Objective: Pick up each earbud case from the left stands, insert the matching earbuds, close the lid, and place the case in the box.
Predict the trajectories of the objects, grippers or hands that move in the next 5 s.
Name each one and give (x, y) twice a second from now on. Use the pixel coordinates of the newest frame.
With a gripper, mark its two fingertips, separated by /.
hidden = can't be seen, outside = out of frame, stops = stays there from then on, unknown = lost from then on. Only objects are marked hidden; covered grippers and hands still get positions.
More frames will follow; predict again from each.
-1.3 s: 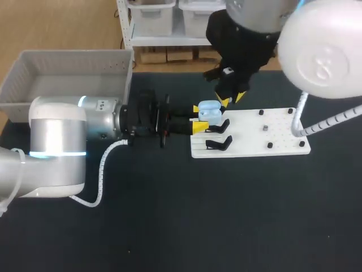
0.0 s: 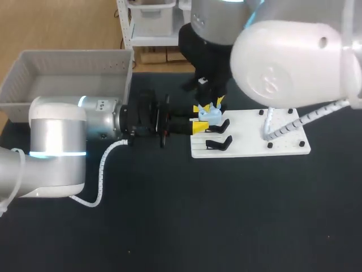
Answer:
light blue earbud: (212, 107) (209, 109) (208, 111) (207, 110) (207, 110) (206, 111) stops
robot's right gripper: (208, 109)/(214, 105) (205, 111)/(211, 108) (204, 113)/(210, 110) (204, 113)/(210, 110) (203, 112)/(209, 109) (203, 113)/(209, 110) (202, 114)/(208, 111) (191, 110)/(221, 97) (210, 94)/(246, 86) (210, 93)/(245, 86) (210, 104)/(245, 97)

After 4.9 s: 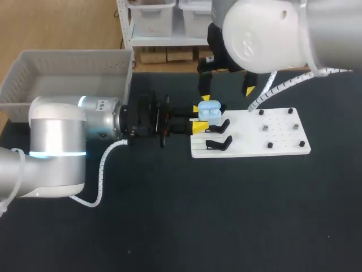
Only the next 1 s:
light blue earbud case: (210, 113) (203, 112) (187, 99)
robot's left gripper: (208, 114)/(208, 122) (208, 114)/(208, 122) (186, 97)/(186, 105)
robot's right gripper: (210, 102)/(244, 95) (211, 101)/(246, 93) (220, 75)/(259, 65)

